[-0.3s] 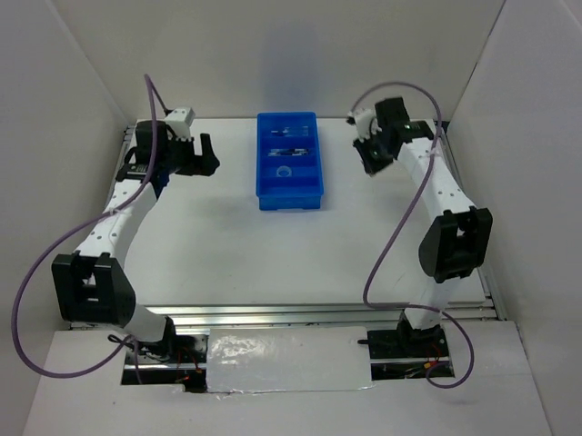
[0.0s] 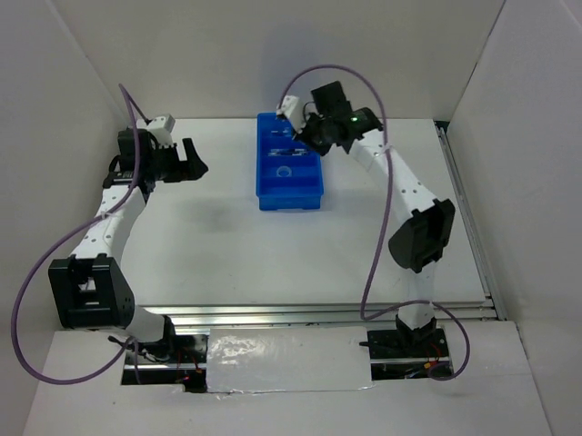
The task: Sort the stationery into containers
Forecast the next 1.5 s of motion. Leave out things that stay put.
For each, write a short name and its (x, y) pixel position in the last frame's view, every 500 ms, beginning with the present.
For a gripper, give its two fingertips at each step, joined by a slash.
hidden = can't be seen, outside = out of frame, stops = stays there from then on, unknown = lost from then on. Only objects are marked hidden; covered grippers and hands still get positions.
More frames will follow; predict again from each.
robot's left gripper: (182, 169)/(207, 167) (182, 176)/(207, 175) (180, 176)/(206, 175) (170, 181)/(198, 183)
robot's right gripper: (310, 148)/(312, 145) (296, 183)/(297, 180) (294, 188)/(296, 177) (322, 175)/(340, 157)

